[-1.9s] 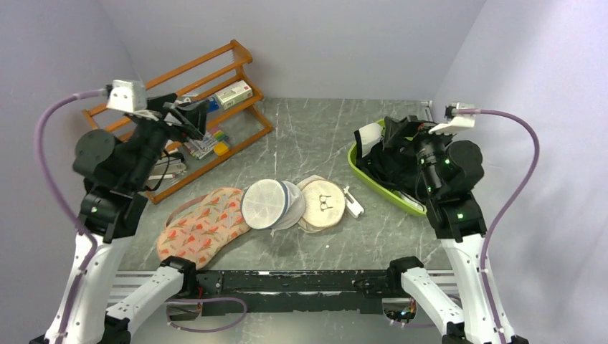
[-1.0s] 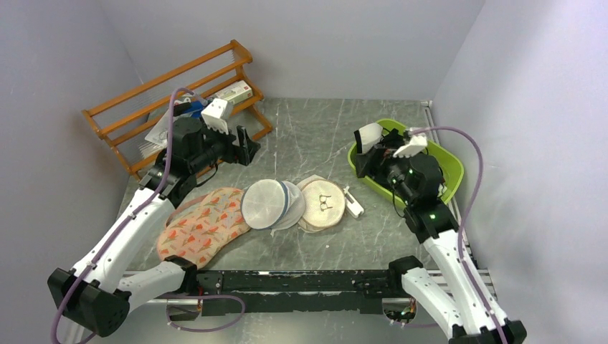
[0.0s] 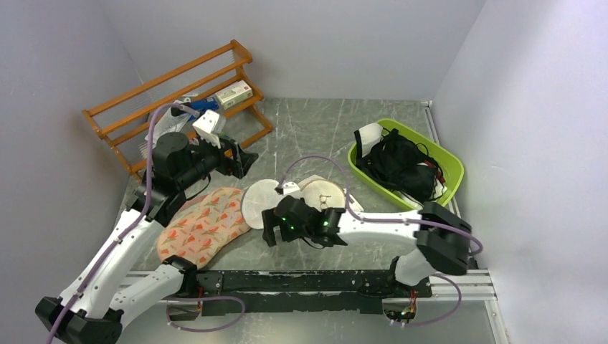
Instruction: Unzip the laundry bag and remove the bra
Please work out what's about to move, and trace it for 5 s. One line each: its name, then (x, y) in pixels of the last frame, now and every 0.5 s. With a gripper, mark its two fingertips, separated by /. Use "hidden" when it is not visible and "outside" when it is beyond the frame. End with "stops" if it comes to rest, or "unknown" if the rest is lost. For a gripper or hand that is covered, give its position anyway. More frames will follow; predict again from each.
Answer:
peach floral laundry bag: (205, 226) (205, 226) (205, 226) (205, 226) (205, 226) (205, 226) (205, 226) (205, 226) (216, 226) (228, 225) (253, 224)
white cylindrical mesh bag: (272, 203) (273, 162) (275, 153) (270, 150) stops
round cream pouch with bra icon: (319, 203) (318, 203) (317, 203) (312, 176) (310, 159) stops
robot's left gripper: (236, 144)/(257, 155) (227, 146)/(250, 158) (230, 148)/(253, 159) (231, 149)/(254, 159) (235, 154)/(257, 163) (231, 150)/(254, 160) (230, 150)/(253, 159) (231, 149)/(254, 159) (229, 148)/(253, 159) (239, 153)/(260, 163) (264, 172)/(280, 185)
robot's right gripper: (264, 235)/(288, 226) (264, 169)/(284, 169) (295, 225)/(316, 216) (290, 201)/(312, 198) (288, 181)/(310, 177) (263, 233)/(280, 218) (257, 235)/(263, 229) (252, 228)/(257, 224) (252, 224)/(254, 223) (276, 220)/(276, 219) (306, 222)/(307, 222)

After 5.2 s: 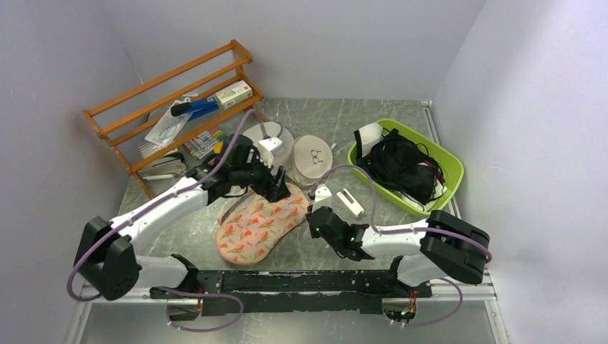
robot's left gripper: (275, 182)/(290, 195) (289, 205)/(303, 222) (289, 208)/(300, 221) (292, 210)/(294, 213) (294, 208)/(294, 208) (295, 203)/(304, 215) (297, 213)/(301, 218) (298, 214)/(298, 214) (297, 216)/(297, 216) (294, 217)/(294, 217) (293, 214)/(299, 224)
robot's right gripper: (308, 217)/(309, 217) (307, 214)/(308, 213) (305, 218)/(306, 217) (303, 214)/(304, 213) (312, 204)/(313, 203) (305, 207)/(306, 207) (300, 211)/(301, 211) (304, 210)/(304, 210) (304, 204)/(304, 204) (301, 207)/(302, 207) (303, 209)/(304, 209)

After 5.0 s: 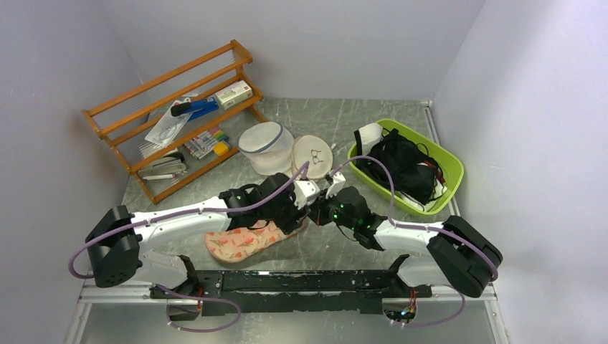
peach floral laundry bag: (254, 230) (253, 235) (253, 238) (255, 240) (258, 241) (262, 234) (266, 225) stops
robot's left gripper: (293, 212)/(301, 226) (294, 218)/(310, 225) (299, 223)/(306, 226) (302, 226)/(302, 226) (302, 232)/(302, 232) (301, 236)/(301, 236) (284, 231)/(292, 235) (288, 233)/(301, 239) (292, 235)/(300, 240) (289, 238)/(303, 245) (295, 241)/(296, 242)
robot's right gripper: (303, 210)/(303, 210) (301, 217)/(301, 217) (303, 222)/(304, 222) (304, 223)/(304, 223) (304, 217)/(305, 216) (314, 222)/(314, 222) (308, 237)/(309, 236) (298, 236)/(299, 236) stops

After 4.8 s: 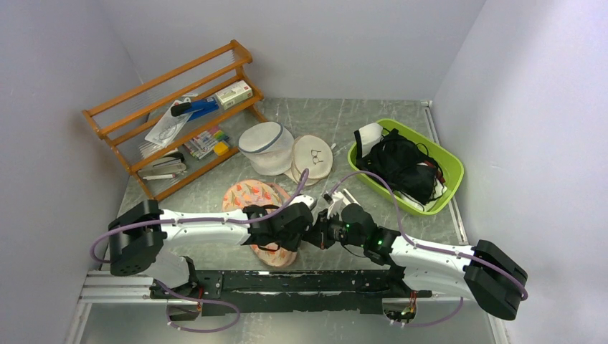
peach floral laundry bag: (264, 222) (263, 221) (270, 217) (276, 216) stops
robot's left gripper: (294, 241)/(299, 244) (293, 240)/(293, 240) (293, 243)/(293, 243) (276, 246)/(279, 248) (284, 241)/(298, 249) (291, 245)/(294, 247) stops
robot's right gripper: (301, 237)/(302, 236) (303, 227)/(304, 227) (307, 218)/(308, 217) (308, 234)/(309, 233) (303, 240)/(303, 240) (301, 240)/(302, 240) (296, 242)/(298, 241) (295, 241)/(303, 235) (293, 243)/(298, 239) stops

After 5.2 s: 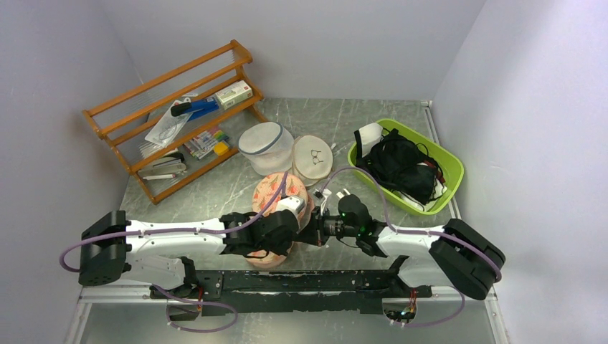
peach floral laundry bag: (277, 220) (277, 220) (277, 220) (279, 220) (280, 222) (279, 226) (277, 227) (275, 227) (269, 229) (262, 234) (259, 234)
robot's left gripper: (290, 245)/(290, 245) (290, 245)/(290, 245) (289, 246)/(289, 246) (284, 249)/(284, 249) (267, 248)/(281, 254) (285, 239)/(297, 245) (288, 242)/(288, 242) (280, 242)/(280, 242) (268, 243)/(271, 244) (285, 230)/(300, 238) (294, 237)/(298, 240)
robot's right gripper: (295, 237)/(295, 237) (294, 237)/(295, 236) (295, 236)/(295, 235) (305, 229)/(306, 229) (302, 237)/(302, 237) (297, 239)/(298, 238) (297, 238)/(298, 238) (311, 224)/(311, 224) (316, 222)/(317, 221) (303, 233)/(303, 233) (302, 234)/(302, 234)

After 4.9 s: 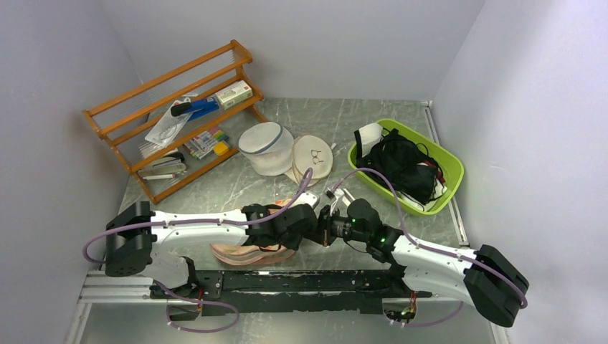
peach floral laundry bag: (259, 235) (259, 233) (262, 225) (261, 221) (260, 220) (259, 220) (258, 219) (257, 218) (250, 222) (248, 226) (251, 228)
robot's left gripper: (293, 236)/(300, 240) (293, 239)/(293, 239) (291, 240)/(291, 240) (280, 241)/(287, 245) (288, 237)/(302, 246) (292, 241)/(292, 241) (283, 240)/(283, 240) (274, 244)/(274, 244) (265, 240)/(265, 240) (274, 241)/(274, 241) (293, 242)/(296, 244)
robot's right gripper: (301, 234)/(302, 233) (308, 228)/(308, 227) (321, 221)/(321, 221) (311, 231)/(312, 231) (303, 236)/(303, 235) (305, 233)/(306, 233) (309, 222)/(309, 222) (307, 223)/(308, 223) (298, 219)/(298, 219) (301, 220)/(302, 220) (319, 215)/(326, 214)

